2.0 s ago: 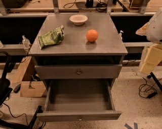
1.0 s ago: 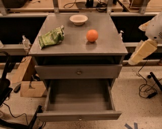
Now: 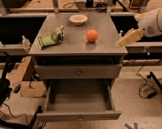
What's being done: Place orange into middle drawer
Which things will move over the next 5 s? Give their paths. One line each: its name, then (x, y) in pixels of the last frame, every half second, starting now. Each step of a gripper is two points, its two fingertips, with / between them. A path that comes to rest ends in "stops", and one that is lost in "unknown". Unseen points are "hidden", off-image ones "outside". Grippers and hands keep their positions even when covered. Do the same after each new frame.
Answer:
orange: (92, 36) (92, 36) (92, 36) (92, 36) (92, 36) (92, 36) (92, 36) (91, 36) (90, 35) (89, 34) (88, 35)
robot gripper: (117, 45)/(134, 17) (113, 44)/(129, 16) (103, 40)/(117, 16) (97, 38)/(110, 17) (94, 38)/(106, 21) (89, 39)/(100, 24) (85, 39)/(92, 27) (84, 38)/(90, 29) (83, 37)/(88, 28) (82, 35)/(87, 27) (82, 37)/(86, 28)

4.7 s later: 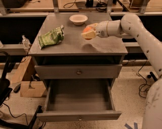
orange: (88, 34) (88, 36) (88, 38) (88, 43) (89, 55) (86, 61) (83, 67) (80, 78) (79, 82) (78, 86) (78, 90)
robot gripper: (82, 35)/(86, 27) (81, 38)/(86, 28) (81, 40)/(86, 30) (80, 46)/(86, 35) (80, 58)/(87, 47) (78, 64)/(83, 53) (76, 70)/(80, 59) (74, 82)/(77, 71) (73, 86)/(76, 75) (72, 90)/(75, 79) (72, 94)/(74, 85)

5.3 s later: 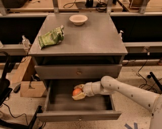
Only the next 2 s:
orange: (77, 93) (76, 95) (76, 95) stops
robot gripper: (72, 97)/(74, 88) (71, 99)/(74, 90) (71, 100)/(73, 91) stops

